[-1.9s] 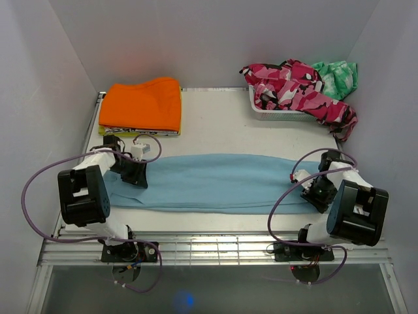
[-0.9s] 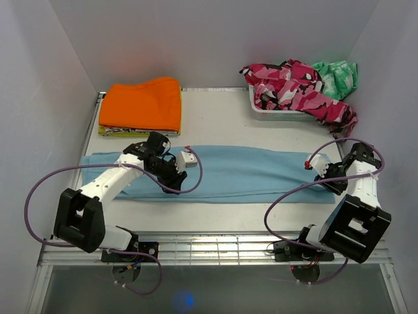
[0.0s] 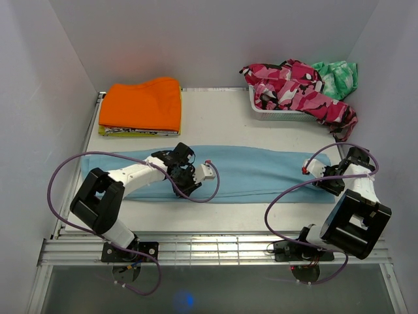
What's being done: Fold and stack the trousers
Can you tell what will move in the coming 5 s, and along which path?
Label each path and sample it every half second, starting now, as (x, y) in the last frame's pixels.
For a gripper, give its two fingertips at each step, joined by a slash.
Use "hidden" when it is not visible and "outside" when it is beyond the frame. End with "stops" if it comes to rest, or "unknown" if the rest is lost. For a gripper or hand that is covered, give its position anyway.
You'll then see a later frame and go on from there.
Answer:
light blue trousers: (210, 175) (210, 175) (210, 175) (209, 179) (209, 180) (209, 180) (210, 181) (214, 184) stops
robot's left gripper: (187, 193)/(188, 198) (186, 196)/(186, 196) (184, 194)/(184, 194) (179, 204)/(179, 204) (180, 186)/(183, 203) (173, 169)/(181, 182) (163, 177)/(173, 182) (159, 159)/(170, 167) (161, 175)/(166, 182) (159, 188)/(162, 195) (159, 188)/(162, 195)
robot's right gripper: (327, 190)/(330, 183) (328, 188)/(331, 181) (330, 184)/(331, 182) (329, 191)/(329, 191) (335, 190)/(341, 172) (323, 181)/(331, 171) (316, 187)/(324, 183) (327, 188)/(334, 181) (286, 158)/(289, 154) (303, 171)/(305, 168) (328, 174)/(337, 170)

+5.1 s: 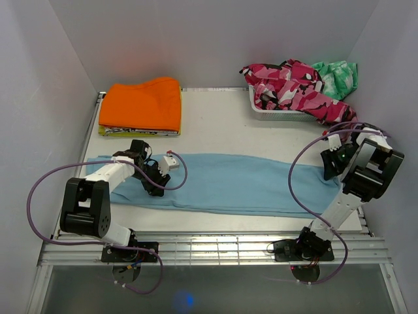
robot's left gripper: (159, 188)/(162, 195) (158, 188)/(162, 195) (157, 188)/(162, 196) (160, 179)/(166, 188) (164, 150)/(173, 159) (173, 152)/(179, 158) (177, 165)/(177, 165) (178, 187)/(178, 187) (180, 185)/(180, 185) (177, 188)/(178, 190) (177, 186)/(179, 190)
robot's right gripper: (325, 179)/(334, 176) (320, 179)/(320, 179) (336, 184)/(355, 176) (324, 176)/(331, 172) (319, 205)/(324, 202) (305, 166)/(314, 159) (271, 148)/(276, 143) (236, 161)/(240, 157) (219, 181)/(221, 179) (217, 180)/(220, 177) (213, 177)/(215, 174)

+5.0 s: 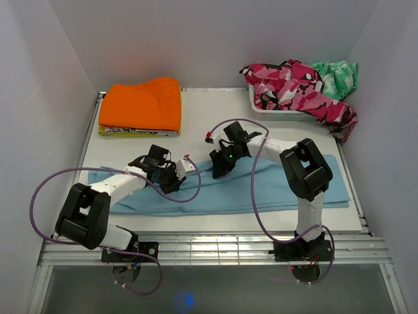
light blue trousers: (221, 187) (221, 186) (221, 186) (220, 186) (218, 183) (217, 182) (216, 181) (215, 178) (214, 167) stops
robot's left gripper: (177, 186)/(179, 190) (180, 169)/(183, 174) (180, 173)/(183, 178) (181, 175)/(181, 175) (177, 143)/(177, 143) (166, 131)/(179, 140) (143, 164)/(156, 172) (122, 189)/(136, 190) (117, 159)/(134, 162) (118, 162)/(137, 165) (121, 162)/(139, 164)
robot's right gripper: (213, 177)/(215, 174) (213, 177)/(215, 175) (213, 178)/(215, 175) (225, 183)/(229, 177) (247, 197)/(249, 192) (247, 199)/(250, 189) (259, 185)/(270, 173) (277, 201)/(289, 192) (282, 165)/(298, 155) (329, 171)/(350, 172) (334, 184)/(353, 187)

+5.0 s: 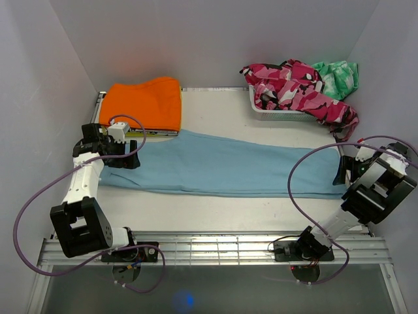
light blue trousers: (216, 167) (216, 167) (219, 167) (224, 167) (219, 167) (216, 167) (213, 167) stops
robot's left gripper: (121, 162)/(139, 164) (121, 164)/(140, 166) (122, 168)/(141, 171) (124, 172)/(141, 178) (130, 182)/(145, 185) (132, 185)/(146, 187) (132, 185)/(146, 188) (132, 185)/(146, 188) (133, 180)/(147, 184) (182, 152)/(191, 161) (218, 177)/(225, 180)
robot's right gripper: (334, 184)/(352, 187) (330, 184)/(344, 187) (336, 182)/(336, 182) (362, 163)/(363, 163) (276, 156)/(277, 156) (249, 167)/(250, 167) (233, 166)/(233, 166) (226, 168)/(227, 167) (216, 169)/(227, 166) (267, 156)/(275, 155) (281, 188)/(288, 187)

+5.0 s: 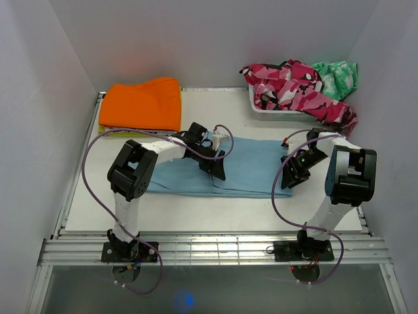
light blue trousers: (211, 167) (205, 169) (204, 169) (223, 167) (238, 166) (224, 166) (223, 168) (220, 169) (215, 169) (213, 169) (211, 168)
robot's left gripper: (218, 176)/(225, 180) (206, 171)/(215, 180) (164, 155)/(177, 159) (130, 161)/(145, 160) (144, 173)/(155, 171) (159, 174)/(160, 173) (170, 179)/(170, 179) (173, 180)/(173, 180) stops
robot's right gripper: (282, 188)/(289, 187) (292, 172)/(299, 173) (279, 172)/(282, 174) (296, 172)/(296, 172) (302, 156)/(302, 156) (266, 146)/(266, 146) (227, 147)/(227, 147) (202, 156)/(202, 156) (186, 164)/(186, 164) (177, 168)/(177, 168) (174, 166)/(175, 166)

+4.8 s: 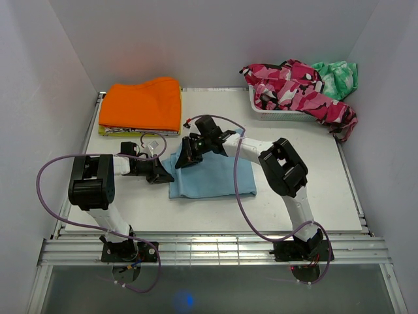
robot's left gripper: (174, 180)/(174, 180) (173, 180)/(173, 180) (170, 180)/(170, 180) (170, 180)/(170, 180) (169, 180)/(169, 180) (147, 159)/(154, 158) (166, 170)/(173, 170) (177, 172)/(177, 172) (191, 161)/(191, 161) (175, 177)/(175, 177) (183, 175)/(187, 173)
robot's right gripper: (175, 167)/(176, 167) (174, 166)/(174, 166) (175, 166)/(176, 166) (174, 164)/(174, 164) (173, 168)/(173, 169) (167, 158)/(174, 161) (237, 139)/(248, 140) (241, 155)/(250, 155) (232, 148)/(242, 145) (241, 153)/(252, 150) (223, 150)/(232, 144)

